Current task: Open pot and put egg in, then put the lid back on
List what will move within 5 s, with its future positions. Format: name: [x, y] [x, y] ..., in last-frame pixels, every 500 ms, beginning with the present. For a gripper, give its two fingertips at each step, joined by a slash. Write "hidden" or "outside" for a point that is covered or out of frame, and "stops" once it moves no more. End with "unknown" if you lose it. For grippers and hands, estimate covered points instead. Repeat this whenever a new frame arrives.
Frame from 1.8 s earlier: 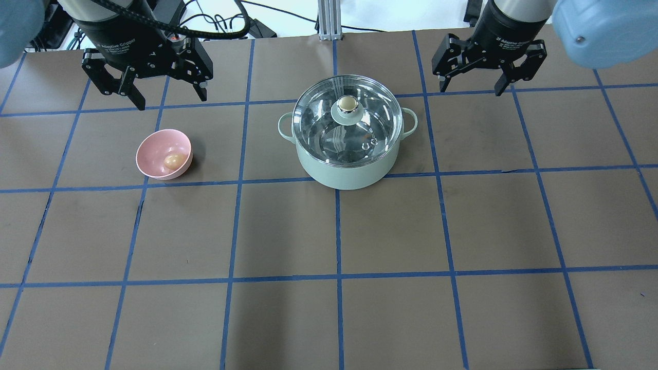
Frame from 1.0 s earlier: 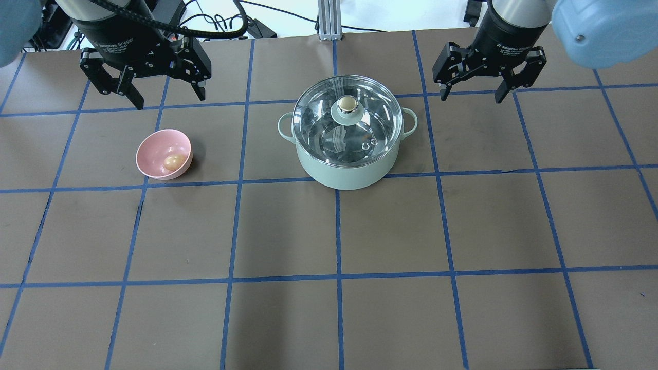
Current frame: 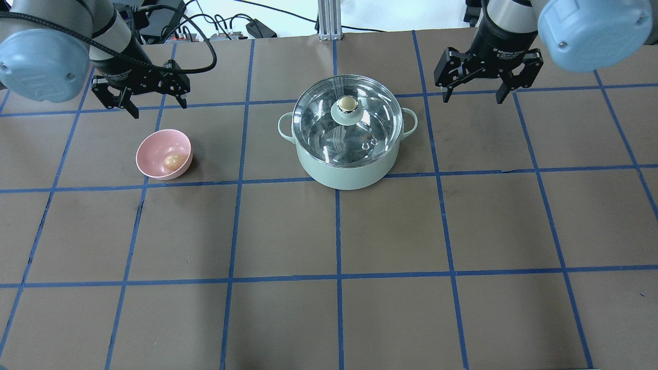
glass pot lid: [347, 120] [347, 120] [347, 120] [347, 120] [347, 120] [347, 120] [349, 119] [361, 111] [431, 100] [477, 97] [485, 101]
robot's left gripper: [141, 113]/[185, 104] [132, 126]/[173, 117] [123, 128]/[163, 120] [131, 139]/[168, 132] [146, 151]/[180, 145] [150, 158]/[183, 152] [152, 160]/[185, 155] [153, 162]/[185, 157] [157, 162]/[187, 158] [167, 163]/[182, 161] [167, 164]/[181, 162]
robot's right gripper: [446, 99]/[495, 101] [430, 85]/[478, 88] [370, 78]/[417, 84] [338, 87]/[379, 96] [329, 101]/[369, 109] [332, 105]/[365, 111] [338, 104]/[360, 108] [349, 93]/[373, 96] [419, 78]/[445, 79] [470, 78]/[497, 78] [476, 82]/[502, 82]

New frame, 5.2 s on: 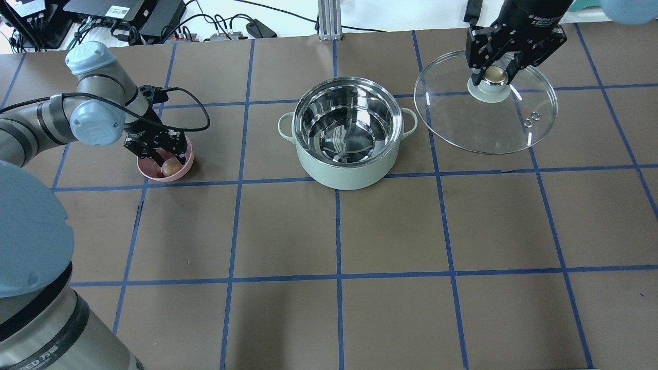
glass pot lid: [486, 102] [486, 104] [486, 105] [486, 106] [487, 107] [491, 107] [500, 113] [500, 115] [499, 116] [496, 112] [477, 98]
brown egg: [172, 166] [170, 166] [169, 166] [167, 164] [158, 152] [162, 139] [282, 100] [337, 105] [341, 116] [352, 120] [365, 117]
robot's left gripper: [160, 166]/[186, 162] [159, 172]/[187, 167] [160, 172]/[186, 168] [166, 172]/[182, 170] [154, 157]/[172, 154] [187, 131]/[207, 126] [274, 105]/[293, 97] [329, 106]/[347, 99] [333, 122]/[352, 116] [318, 121]/[354, 110] [271, 120]/[316, 107]
robot's right gripper: [476, 83]/[502, 83] [476, 85]/[503, 84] [477, 88]/[503, 86] [478, 87]/[504, 86] [477, 89]/[503, 88] [487, 91]/[514, 88] [488, 94]/[516, 91] [488, 97]/[515, 94] [487, 97]/[514, 94] [487, 95]/[514, 92] [468, 79]/[495, 77]

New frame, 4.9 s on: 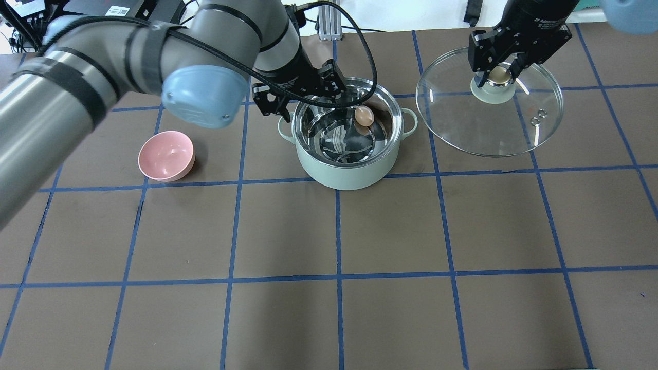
glass pot lid: [489, 101] [439, 91] [402, 102] [365, 112] [347, 118] stops
robot's left gripper: [290, 118]/[333, 104] [206, 141]/[259, 133] [175, 140]/[229, 138] [163, 134]/[217, 131] [161, 132]/[215, 129] stops
robot's right gripper: [478, 83]/[505, 80] [411, 75]/[436, 75] [358, 84]/[381, 87] [338, 100]/[360, 102] [336, 106]/[358, 108] stops

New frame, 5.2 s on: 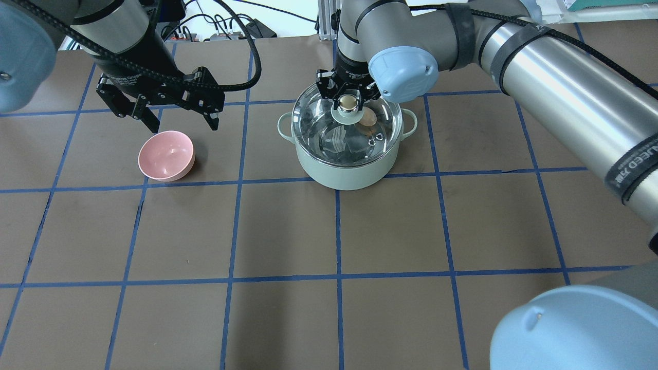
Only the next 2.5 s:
robot's right gripper: [337, 107]/[358, 108] [330, 105]/[364, 106] [344, 98]/[388, 99] [405, 93]/[454, 94] [442, 89]/[495, 91] [447, 94]/[500, 97]

